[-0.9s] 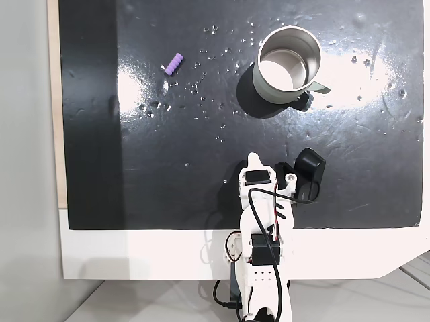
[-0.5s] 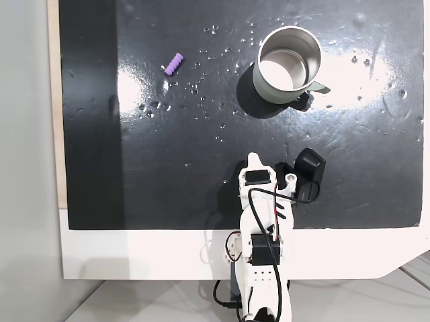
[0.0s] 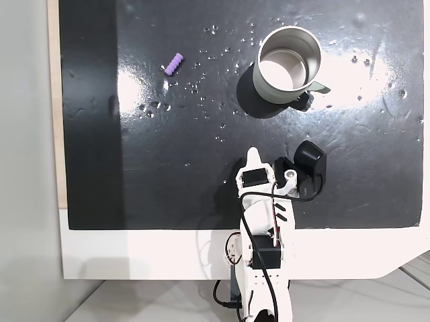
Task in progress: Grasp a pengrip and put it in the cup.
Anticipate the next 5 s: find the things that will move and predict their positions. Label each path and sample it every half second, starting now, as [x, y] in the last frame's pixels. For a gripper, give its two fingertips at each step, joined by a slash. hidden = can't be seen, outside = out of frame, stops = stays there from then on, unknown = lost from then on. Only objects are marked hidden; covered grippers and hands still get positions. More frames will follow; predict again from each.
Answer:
gripper: [258, 148]/[258, 148] [240, 132]/[240, 132] [218, 95]/[218, 95] [176, 86]/[176, 85] [163, 73]/[163, 73] [165, 70]/[165, 70] [173, 64]/[173, 64] [175, 63]/[167, 54] [184, 65]/[171, 51] [185, 68]/[175, 57] [180, 76]/[180, 75]

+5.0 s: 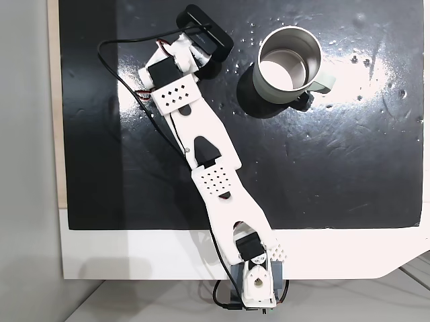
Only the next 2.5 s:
gripper: [180, 76]/[180, 75] [184, 66]/[184, 66] [248, 60]/[247, 59] [303, 56]/[302, 55] [304, 50]/[298, 42] [304, 50]/[284, 17]

